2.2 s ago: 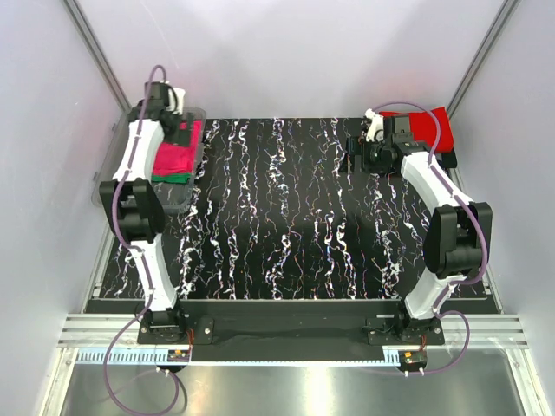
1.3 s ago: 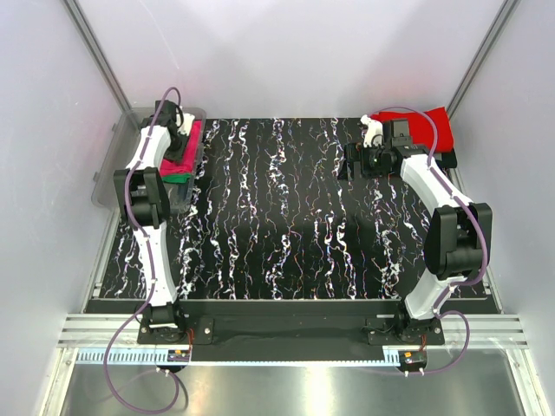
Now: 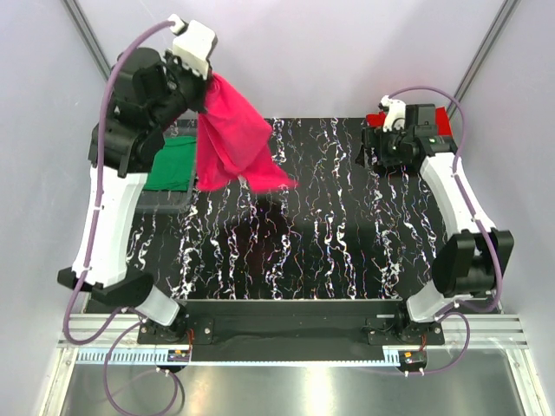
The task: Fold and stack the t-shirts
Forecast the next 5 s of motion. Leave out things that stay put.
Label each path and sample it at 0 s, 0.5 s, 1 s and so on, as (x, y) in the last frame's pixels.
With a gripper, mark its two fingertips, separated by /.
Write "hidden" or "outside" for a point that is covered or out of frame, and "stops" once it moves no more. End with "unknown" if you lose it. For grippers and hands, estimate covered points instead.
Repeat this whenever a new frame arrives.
pink t-shirt: (234, 141) (259, 205) (263, 220) (263, 221) (263, 221) (266, 221) (270, 188) (287, 181) (307, 221) (312, 222) (312, 222)
robot's left gripper: (211, 75)/(211, 75) (248, 154)/(248, 154) (211, 162)/(225, 168) (178, 209)/(191, 215) (165, 218)/(179, 222) (161, 219)/(176, 221) (162, 196)/(177, 199) (203, 192)/(215, 198) (240, 208)/(250, 215) (227, 201)/(238, 208) (192, 215)/(207, 220)
robot's right gripper: (357, 161)/(380, 157) (355, 182)/(373, 170) (308, 234)/(313, 214) (264, 225)/(264, 208) (234, 240)/(232, 223) (230, 224)/(230, 224) (259, 130)/(259, 130) (329, 131)/(329, 131) (368, 202)/(370, 200) (312, 183)/(322, 165) (266, 216)/(269, 203)

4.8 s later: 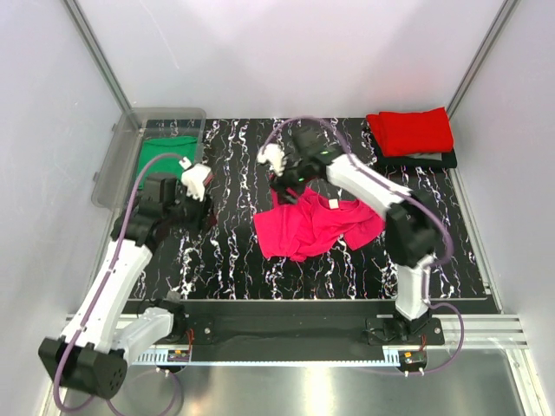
pink t-shirt: (312, 222) (312, 222) (314, 221) (314, 221) (314, 221) (315, 221) (321, 199) (330, 186) (335, 197) stops
robot's left gripper: (203, 214)/(217, 220) (184, 215)/(200, 219) (177, 215)/(194, 217) (176, 215)/(193, 217) (176, 215)/(193, 216) (176, 214)/(194, 215) (182, 209)/(199, 211) (229, 189)/(242, 199) (269, 185)/(279, 195) (279, 193)/(288, 202) (286, 199)/(286, 199)
robot's right gripper: (279, 203)/(283, 189) (258, 216)/(260, 203) (259, 218)/(261, 205) (255, 221)/(256, 209) (253, 220)/(253, 214) (256, 216)/(256, 216) (285, 127)/(285, 127) (363, 71)/(363, 71) (378, 131)/(378, 131) (386, 134)/(386, 134) (389, 135)/(389, 135)

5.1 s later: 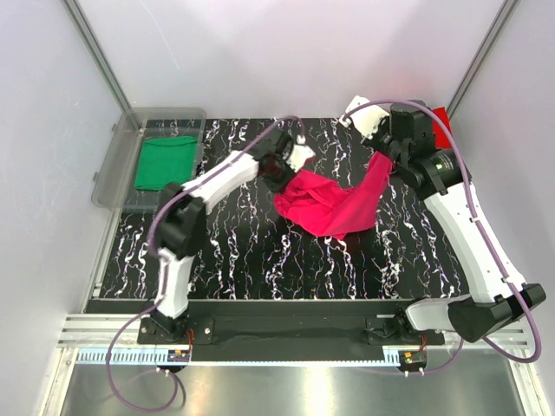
pink t-shirt: (336, 200) (320, 214) (304, 228) (303, 232) (303, 233) (303, 233) (304, 215) (305, 169) (299, 146) (313, 158) (330, 170)
robot's left gripper: (283, 191)/(283, 191) (242, 194)/(243, 195) (239, 203)/(247, 214) (276, 174)/(283, 183) (281, 173)/(288, 181) (284, 180)/(288, 184) (285, 175)/(285, 175) (244, 98)/(244, 98) (219, 93)/(219, 93) (187, 97)/(187, 97) (162, 76)/(162, 76)
robot's right gripper: (391, 130)/(391, 130) (417, 130)/(417, 130) (399, 157)/(399, 157) (395, 165)/(395, 165) (394, 174)/(394, 174) (395, 174)/(395, 174) (393, 174)/(393, 174) (404, 112)/(404, 112) (416, 58)/(416, 58) (450, 83)/(450, 83) (503, 39)/(503, 39)

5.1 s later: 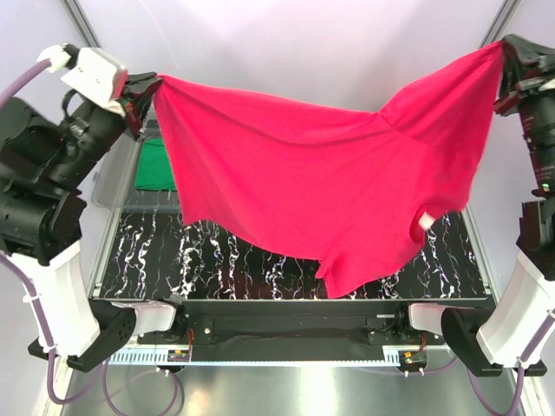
pink t-shirt: (332, 172) (332, 170) (347, 190) (329, 195) (314, 199) (300, 202) (301, 190) (311, 169) (328, 168) (327, 196) (300, 231)
robot's left gripper: (158, 74)/(158, 74) (142, 85)/(142, 85) (137, 91)/(137, 91) (203, 122)/(203, 122) (224, 144)/(224, 144) (218, 129)/(218, 129) (219, 129)/(219, 129) (207, 121)/(207, 121) (161, 121)/(161, 121) (140, 95)/(140, 95) (210, 143)/(210, 143)
robot's right gripper: (513, 32)/(513, 32) outside outside (414, 80)/(414, 80) (370, 111)/(370, 111) (365, 103)/(365, 103) (367, 98)/(367, 98) (414, 68)/(414, 68) (476, 95)/(476, 95) (511, 30)/(511, 30) (381, 106)/(381, 106)

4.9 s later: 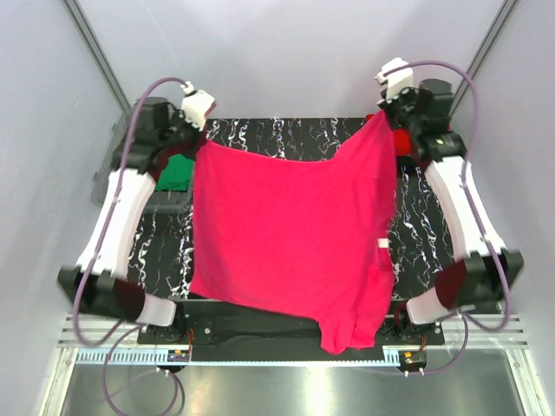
pink t-shirt: (299, 235) (303, 214) (303, 206) (302, 204) (302, 208) (302, 209) (302, 211) (302, 215) (302, 220) stops
robot's left gripper: (206, 140)/(206, 140) (220, 145)/(220, 145) (217, 136)/(217, 136) (215, 137)/(215, 137) (214, 143)/(214, 143) (213, 140)/(213, 140) (214, 140)/(214, 140) (212, 152)/(212, 152) (212, 165)/(212, 165) (212, 179)/(212, 179) (210, 186)/(210, 186)
robot's right gripper: (386, 103)/(386, 103) (364, 99)/(364, 99) (361, 97)/(361, 97) (359, 102)/(359, 102) (366, 120)/(366, 120) (374, 127)/(374, 127) (382, 130)/(382, 130) (384, 147)/(384, 147) (380, 172)/(380, 172) (377, 191)/(377, 191) (376, 194)/(376, 194)

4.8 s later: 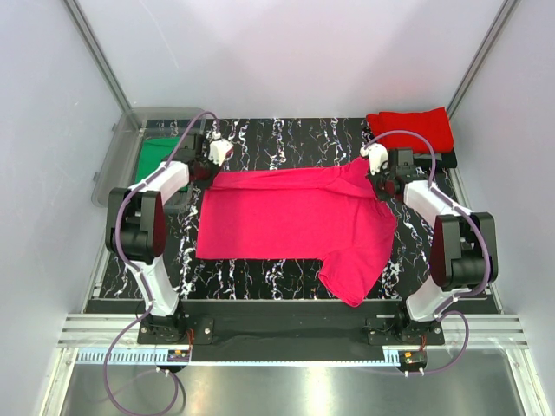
robot's left gripper: (211, 183)/(211, 183) (208, 188)/(211, 190) (205, 166)/(216, 173) (213, 181)/(220, 185) (213, 182)/(221, 186) (214, 183)/(221, 188) (213, 179)/(221, 184) (217, 188)/(223, 192) (207, 196)/(213, 201) (207, 183)/(214, 189) (208, 184)/(215, 189)
robot's right gripper: (377, 192)/(377, 192) (370, 204)/(375, 201) (355, 182)/(362, 177) (340, 184)/(346, 180) (335, 189)/(338, 187) (328, 196)/(328, 196) (329, 205)/(333, 200) (357, 175)/(363, 172) (376, 183)/(382, 181) (375, 177)/(381, 175) (373, 161)/(376, 160)

